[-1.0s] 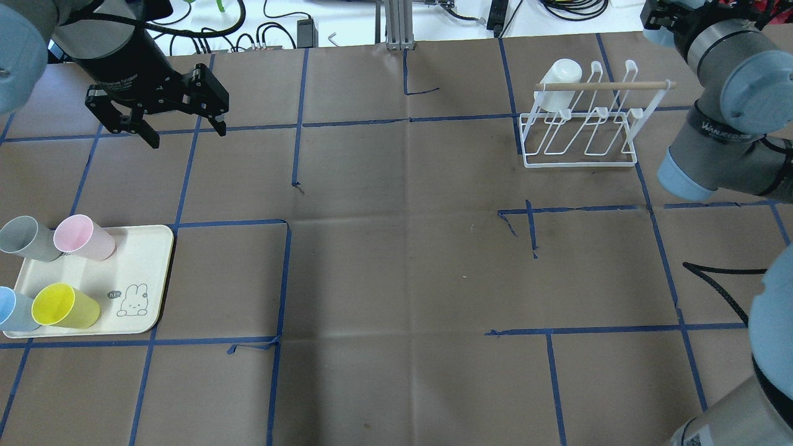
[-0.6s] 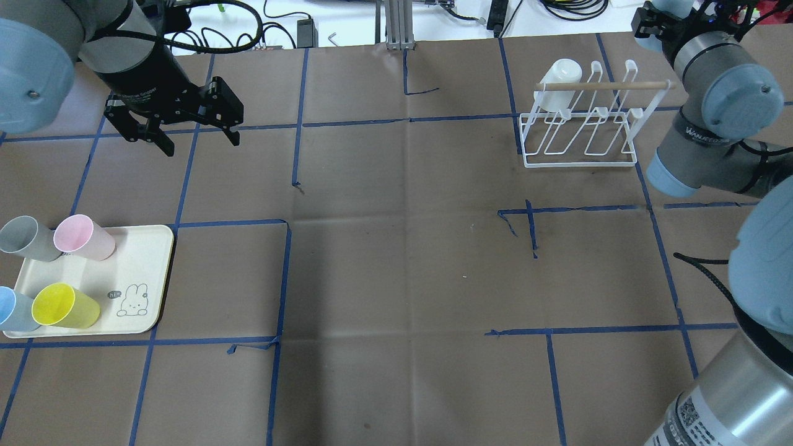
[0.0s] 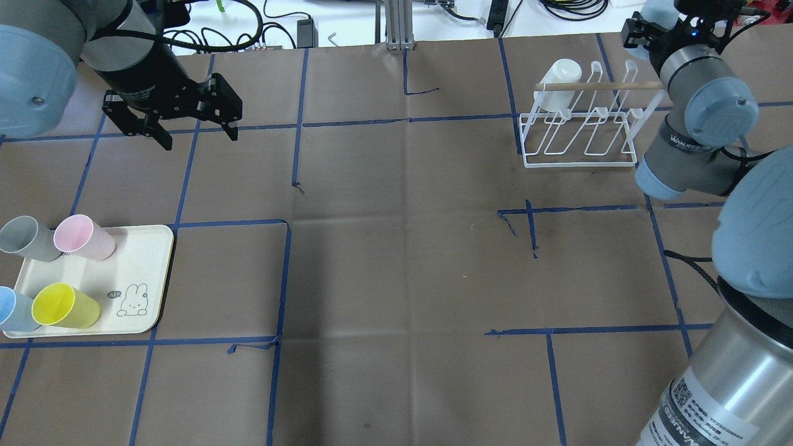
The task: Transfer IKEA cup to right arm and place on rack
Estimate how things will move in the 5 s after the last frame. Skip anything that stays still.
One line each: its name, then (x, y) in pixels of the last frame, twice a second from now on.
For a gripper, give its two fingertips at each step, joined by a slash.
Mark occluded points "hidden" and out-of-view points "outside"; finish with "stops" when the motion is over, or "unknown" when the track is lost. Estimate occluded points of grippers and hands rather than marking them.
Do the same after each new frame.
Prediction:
light blue cup: (649, 30) (637, 50) (625, 71) (618, 82) (618, 82) (618, 82) hidden hidden hidden hidden hidden
robot's right gripper: (637, 17)/(672, 21) (628, 35)/(662, 39) (620, 45)/(664, 51) (621, 29)/(669, 35) (615, 0)/(668, 5) (580, 24)/(635, 29) (548, 98)/(603, 105) (526, 148)/(589, 152) (516, 165)/(583, 170) (535, 163)/(603, 171) (530, 168)/(598, 174)

